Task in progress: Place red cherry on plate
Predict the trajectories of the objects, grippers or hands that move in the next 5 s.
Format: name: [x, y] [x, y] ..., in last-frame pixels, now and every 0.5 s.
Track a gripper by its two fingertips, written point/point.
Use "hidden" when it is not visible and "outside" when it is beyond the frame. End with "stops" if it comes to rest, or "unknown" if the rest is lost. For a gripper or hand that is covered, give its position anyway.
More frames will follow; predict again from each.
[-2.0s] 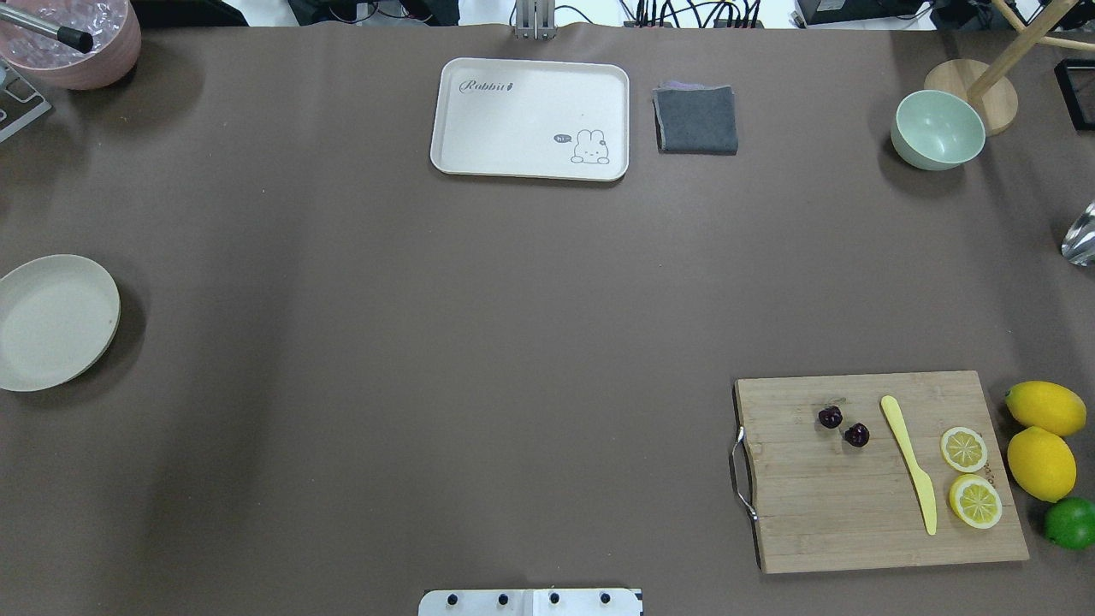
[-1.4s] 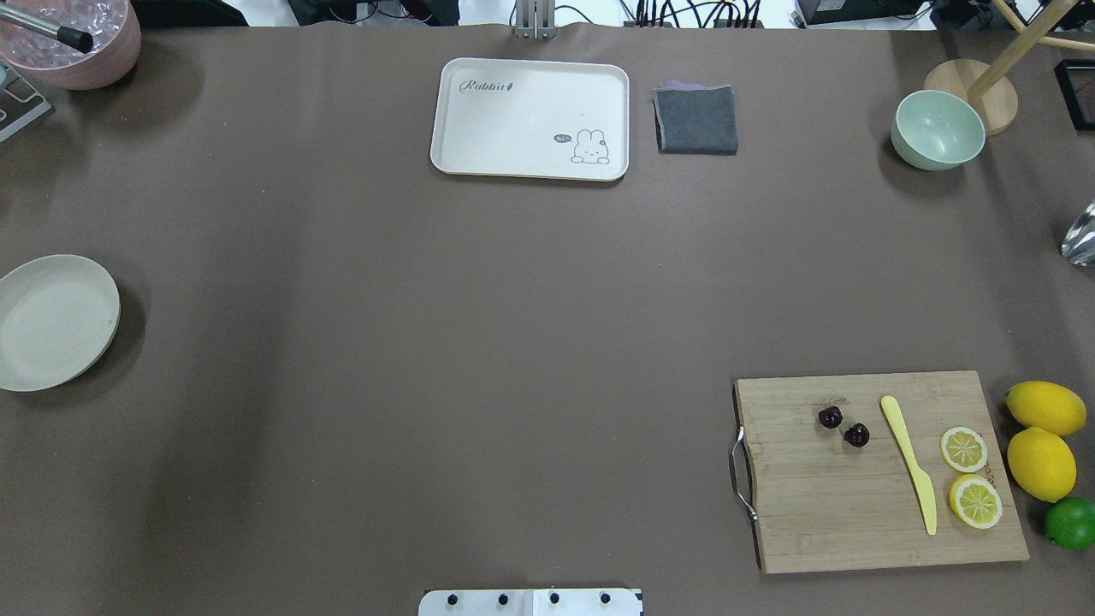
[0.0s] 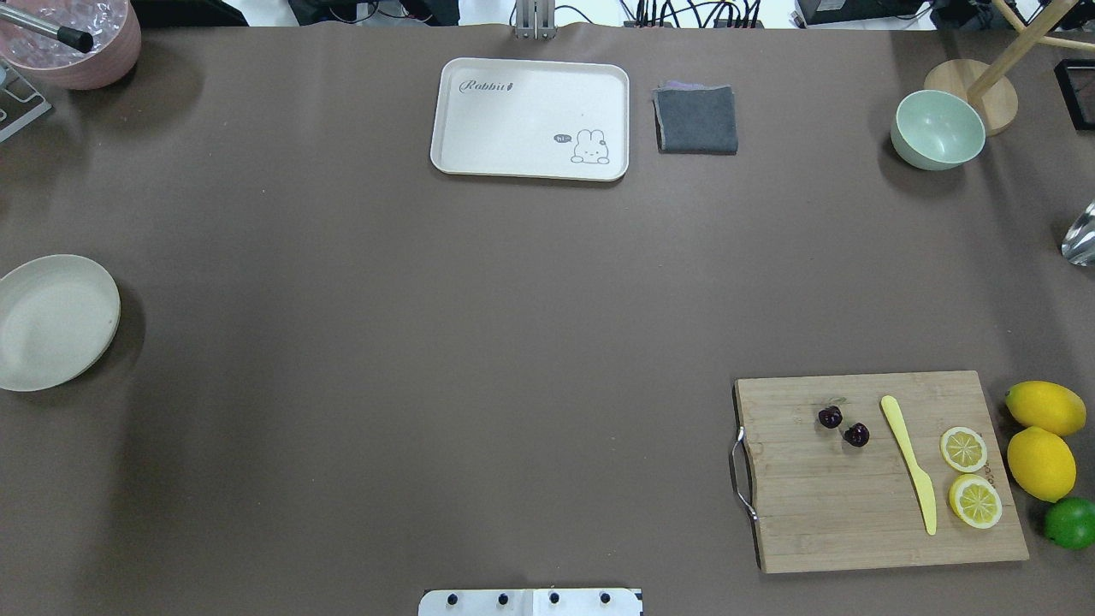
round cream plate: [50, 322] [50, 322] [50, 322] [50, 322] [47, 331] [56, 344] [57, 325] [162, 260] [337, 247] [453, 275] [484, 310]
robot's left gripper: outside outside outside/[1, 311] outside/[6, 324] outside/[2, 328] outside outside [66, 245]/[68, 244] [274, 256]/[277, 255] [428, 310]/[431, 309] [463, 365]/[466, 364]

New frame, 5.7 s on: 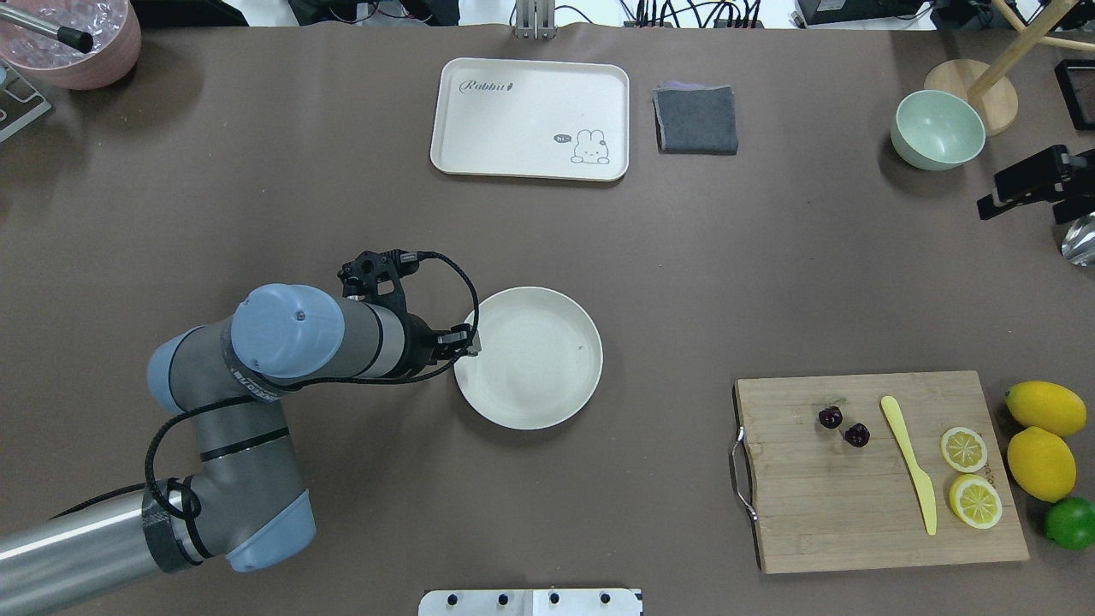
dark red cherry pair: [843, 424] [843, 424] [843, 424] [843, 424] [843, 424] [843, 424] [843, 424] [823, 406] [759, 371] [646, 341] [572, 344]
robot's left gripper: [443, 355]/[470, 349] [389, 294]/[450, 282] [352, 246]/[415, 244] [335, 224]/[398, 224] [334, 229]/[397, 229] [335, 235]/[397, 235] [336, 236]/[398, 236] [338, 235]/[401, 235] [322, 221]/[384, 227] [278, 203]/[340, 212] [239, 198]/[302, 208]
robot's right gripper: [983, 213]/[1054, 217] [898, 274]/[964, 265] [849, 352]/[908, 328] [824, 411]/[877, 379] [842, 435]/[890, 401] [838, 446]/[883, 413] [840, 442]/[864, 425] [838, 425]/[853, 416] [778, 378]/[793, 370] [657, 343]/[675, 337] [566, 354]/[585, 349]

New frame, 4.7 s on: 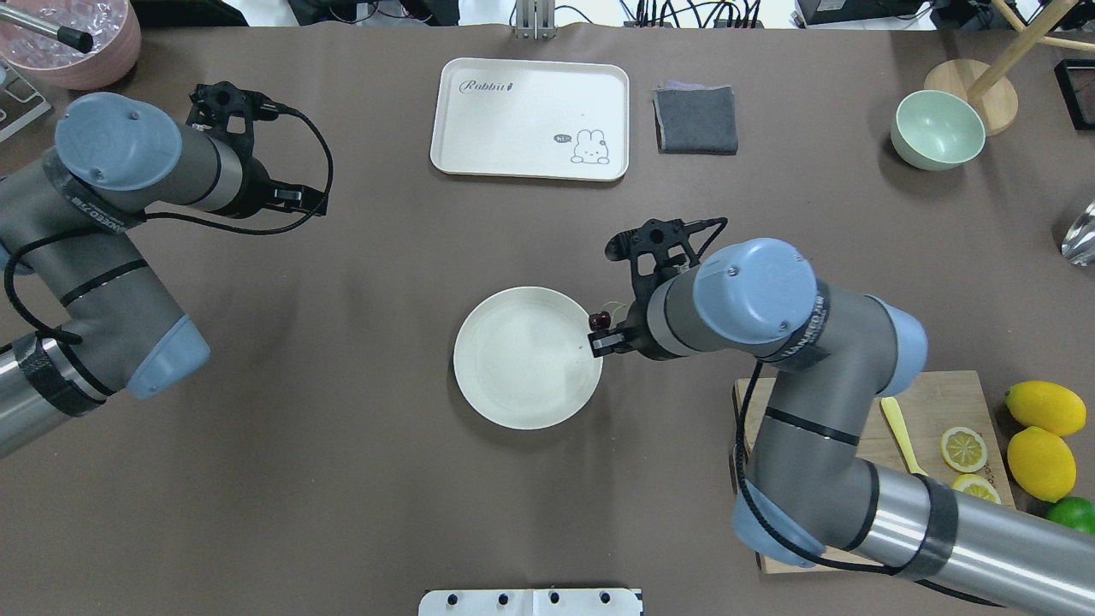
dark red cherry pair: [604, 330] [553, 353] [532, 365] stops
robot's left gripper: [258, 199]/[320, 208] [234, 200]/[296, 210] [230, 203]/[292, 212] [230, 203]/[292, 212] [225, 207]/[287, 216] [158, 180]/[221, 190] [6, 151]/[70, 168] outside outside outside outside
robot's right gripper: [614, 344]/[632, 338] [555, 363]/[573, 358] [538, 377]/[556, 371] [521, 376]/[549, 368] [515, 340]/[580, 331] [675, 268]/[740, 258] [869, 236]/[934, 227] [1070, 227]/outside outside outside outside

